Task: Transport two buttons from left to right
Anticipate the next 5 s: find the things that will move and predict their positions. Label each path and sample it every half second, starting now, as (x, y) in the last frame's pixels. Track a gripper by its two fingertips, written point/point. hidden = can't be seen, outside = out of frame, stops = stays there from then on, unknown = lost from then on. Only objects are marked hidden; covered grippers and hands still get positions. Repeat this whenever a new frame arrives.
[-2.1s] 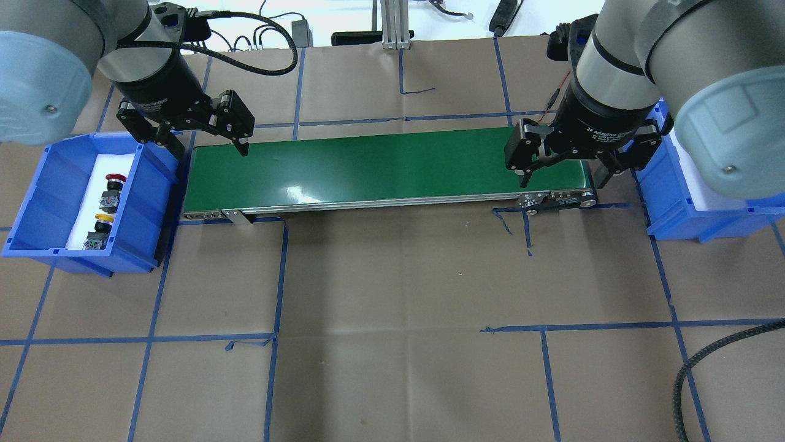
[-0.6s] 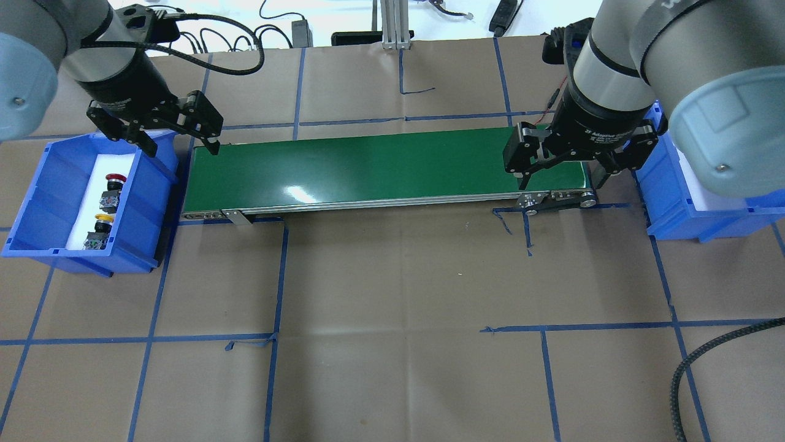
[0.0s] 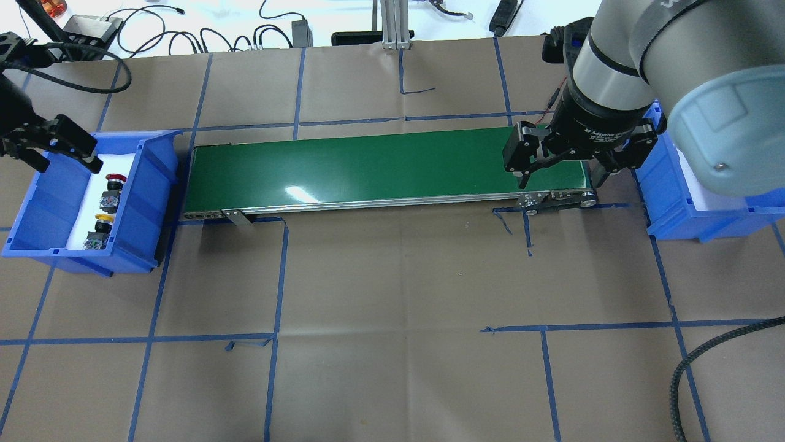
yellow-capped push button: (99, 232) (99, 232) (99, 232) (99, 232) (99, 232) (94, 228) (67, 208) (40, 189) (82, 171) (154, 153) (219, 140)
robot's left gripper: (48, 168)/(98, 169) (18, 187)/(62, 187) (48, 202)/(90, 203) (72, 220)/(113, 221) (84, 229)/(124, 230) (89, 230)/(123, 231) (93, 227)/(111, 227) (45, 192)/(64, 192) (49, 155)/(69, 155) (140, 129)/(161, 127) (214, 134)/(234, 132)

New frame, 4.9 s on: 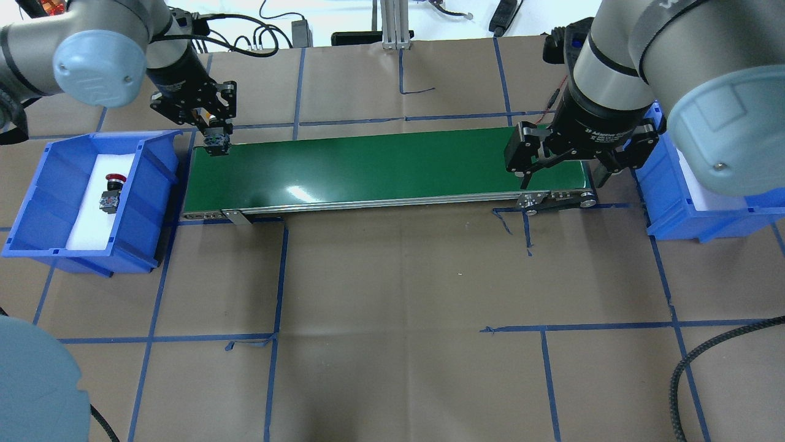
yellow-capped push button: (216, 138) (235, 153) (246, 168) (252, 170) (262, 169) (272, 169) (282, 168) (292, 167) (302, 167) (312, 166) (322, 166)
robot's left gripper: (207, 132)/(227, 129) (229, 150)/(248, 148) (239, 164)/(257, 163) (242, 165)/(261, 164) (212, 136)/(257, 134) (163, 111)/(215, 107) (95, 118)/(146, 114) (38, 139)/(86, 137) (44, 160)/(89, 159) (70, 177)/(112, 176) (86, 186)/(126, 185)
robot's right gripper: (525, 182)/(594, 181) (525, 182)/(593, 181) (525, 183)/(593, 182) (525, 182)/(593, 181) (525, 182)/(593, 181) (525, 182)/(593, 181) (525, 180)/(593, 179) (526, 175)/(595, 174) (528, 161)/(600, 160) stops

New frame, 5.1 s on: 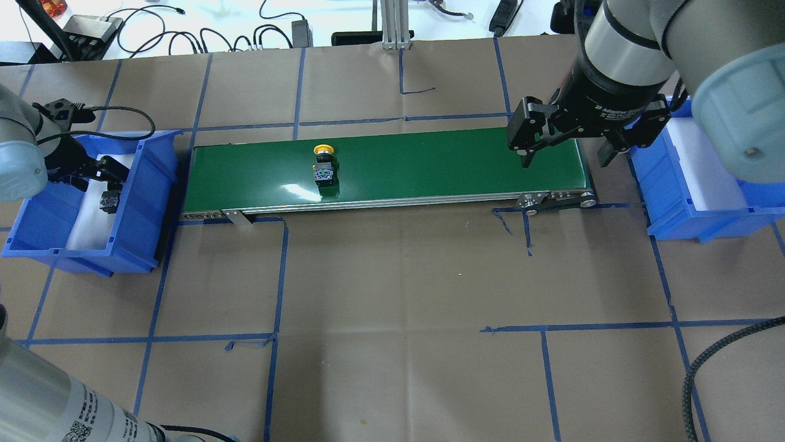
yellow-capped push button: (324, 166) (334, 166) (344, 165) (354, 164) (362, 163) (372, 163) (381, 162) (390, 162) (399, 161) (409, 161) (419, 160)
red-capped push button: (112, 194) (111, 194) (110, 191) (87, 169) (62, 136) (141, 114) (201, 131) (218, 156) (224, 167) (225, 169) (231, 172)
robot's left gripper: (87, 187)/(127, 186) (97, 192)/(134, 191) (109, 190)/(126, 190) (85, 170)/(103, 170) (60, 134)/(80, 135) (144, 108)/(165, 109) (201, 129)/(221, 130) (219, 155)/(238, 156) (222, 166)/(240, 167) (218, 166)/(236, 167) (197, 152)/(235, 155)

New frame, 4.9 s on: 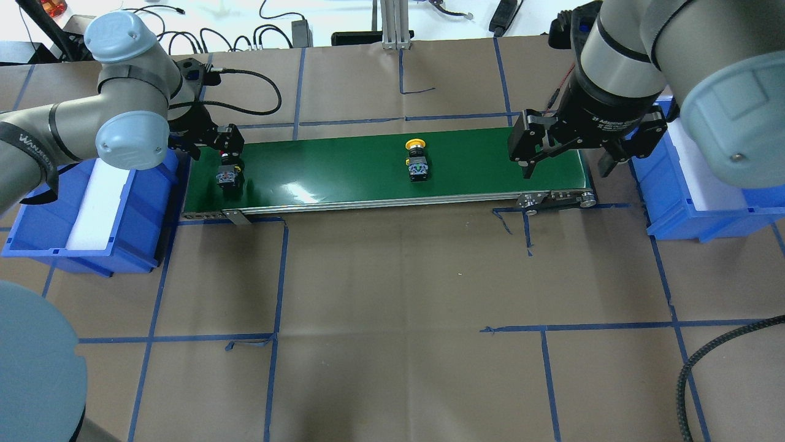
yellow-capped push button: (417, 160) (428, 160) (439, 159) (449, 158) (460, 157) (472, 156) (483, 156) (494, 156) (506, 152) (518, 130) (609, 108)
red-capped push button: (229, 172) (240, 170) (251, 169) (260, 168) (271, 167) (283, 167) (293, 167) (304, 166) (315, 166) (325, 164) (335, 163)
robot's left gripper: (202, 156)/(234, 158) (174, 130)/(221, 131) (168, 119)/(224, 117) (173, 150)/(233, 149) (168, 158)/(229, 157) (173, 157)/(234, 155) stops
robot's right gripper: (529, 172)/(599, 171) (524, 173)/(592, 173) (515, 159)/(580, 159) (500, 124)/(559, 124) (491, 114)/(543, 114) (492, 104)/(540, 106) (479, 123)/(525, 124) (476, 148)/(520, 148) (486, 163)/(519, 164) (503, 147)/(523, 148) (586, 108)/(610, 109)

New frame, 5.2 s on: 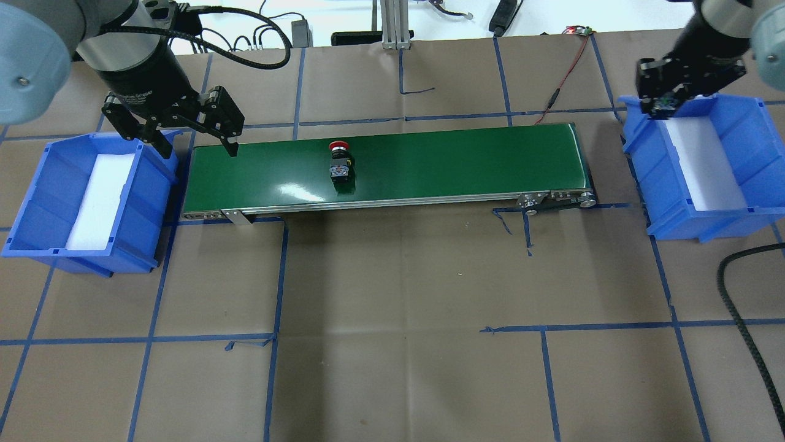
yellow-capped push button: (660, 98) (732, 127) (719, 160) (705, 179) (702, 189) stops
red-capped push button: (340, 162) (351, 161) (362, 161) (374, 160) (386, 159) (397, 158) (409, 157) (420, 157) (432, 156) (444, 156) (455, 155)
robot's right gripper: (649, 107)/(674, 107) (735, 142)/(759, 140) (711, 174)/(732, 173) (697, 191)/(717, 190) (695, 198)/(716, 197) (690, 194)/(734, 191) (721, 147)/(775, 143) (722, 92)/outside (615, 72)/(681, 68) (528, 97)/(590, 95) (482, 112)/(536, 108)

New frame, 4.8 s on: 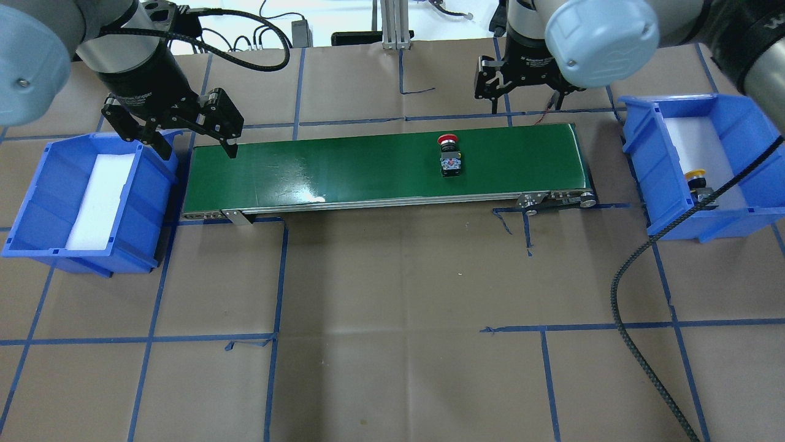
red-capped push button: (450, 155) (462, 155) (473, 153) (484, 153) (512, 141) (549, 121) (587, 104) (627, 108) (666, 112) (692, 119) (685, 133)
robot's right gripper: (500, 108)/(558, 105) (467, 125)/(519, 122) (459, 134)/(507, 135) (466, 144)/(510, 145) (477, 156)/(515, 157) (505, 161)/(525, 161) (582, 108)/(604, 108) (705, 79)/(729, 77) (708, 106)/(729, 104) (684, 134)/(703, 133) (677, 146)/(696, 145)

